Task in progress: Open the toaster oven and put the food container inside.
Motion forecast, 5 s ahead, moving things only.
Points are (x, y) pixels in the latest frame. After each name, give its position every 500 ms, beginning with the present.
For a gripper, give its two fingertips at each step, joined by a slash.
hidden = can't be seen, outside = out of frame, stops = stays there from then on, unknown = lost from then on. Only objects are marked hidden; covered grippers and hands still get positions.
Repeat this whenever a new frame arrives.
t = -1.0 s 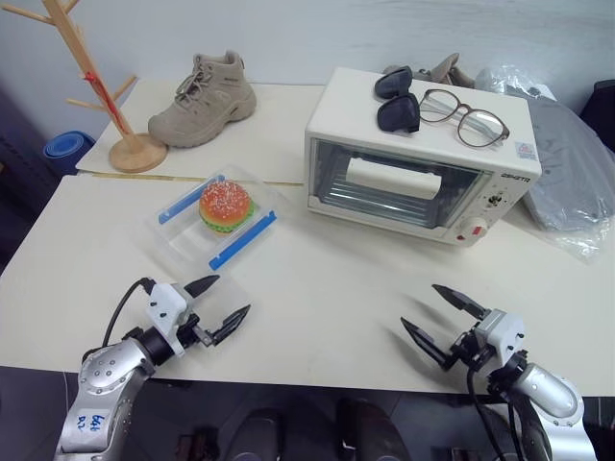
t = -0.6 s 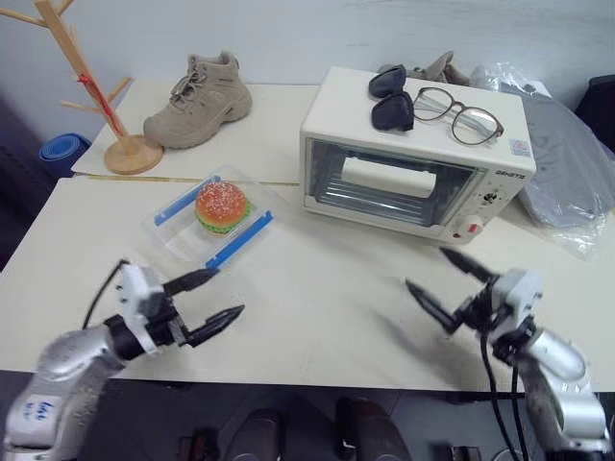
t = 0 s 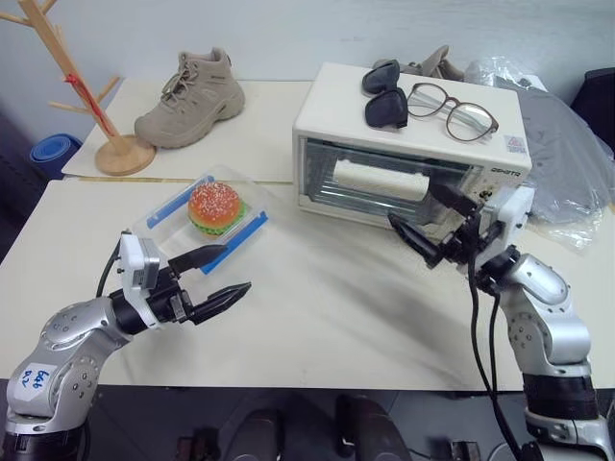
clear plastic container with blue clips: (202, 223) (202, 223) (211, 220) (208, 221) (206, 221) (203, 223) (206, 221) (191, 224) (216, 226) (308, 227) (364, 232)
toy hamburger: (215, 208) (215, 208) (223, 205) (220, 206) (219, 207) (216, 208) (220, 207) (208, 214) (233, 222) (320, 223) (376, 232)
glass toaster oven door with white handle: (381, 189) (369, 226) (380, 230) (367, 250) (360, 258) stops
left gripper: (228, 247)/(252, 282) (240, 195)/(258, 219) (304, 181)/(310, 197) (318, 228)/(321, 241) (281, 259)/(287, 265) (121, 263)/(148, 269) (117, 254)/(144, 253) (160, 237)/(162, 243) (167, 223)/(167, 230) (256, 208)/(256, 214) (318, 201)/(318, 206)
right gripper: (429, 184)/(388, 214) (407, 243)/(378, 283) (420, 253)/(389, 294) (503, 281)/(459, 315) (501, 253)/(459, 294) (435, 223)/(405, 271) (413, 225)/(387, 276) (416, 229)/(389, 280) (429, 238)/(398, 285) (453, 247)/(414, 290) (461, 253)/(421, 289)

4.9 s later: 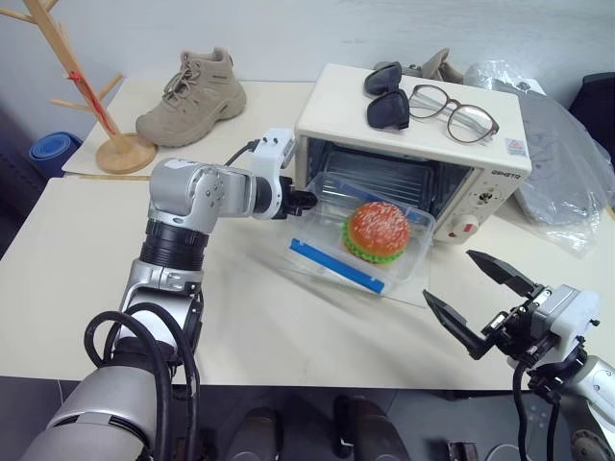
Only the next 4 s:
clear plastic container with blue clips: (363, 233) (367, 227) (371, 220) (367, 196) (366, 179) (370, 182) (371, 182) (371, 182) (371, 177)
toy hamburger: (376, 232) (380, 228) (384, 224) (381, 196) (381, 173) (385, 174) (386, 174) (386, 174) (386, 165)
glass toaster oven door with white handle: (357, 260) (359, 259) (360, 259) (354, 258) (350, 257) (354, 257) (355, 257) (379, 185) (376, 181)
left gripper: (316, 197)/(316, 203) (324, 216)/(324, 221) (331, 234)/(332, 238) (336, 217)/(338, 221) (329, 198)/(332, 206) (287, 219)/(296, 239) (246, 235)/(251, 281) (225, 203)/(242, 240) (208, 250)/(226, 289)
right gripper: (467, 251)/(423, 290) (438, 262)/(413, 286) (408, 274)/(403, 281) (406, 241)/(403, 245) (413, 223)/(409, 228) (450, 279)/(448, 282) (418, 290)/(416, 294) (436, 197)/(432, 201) (441, 243)/(429, 276)

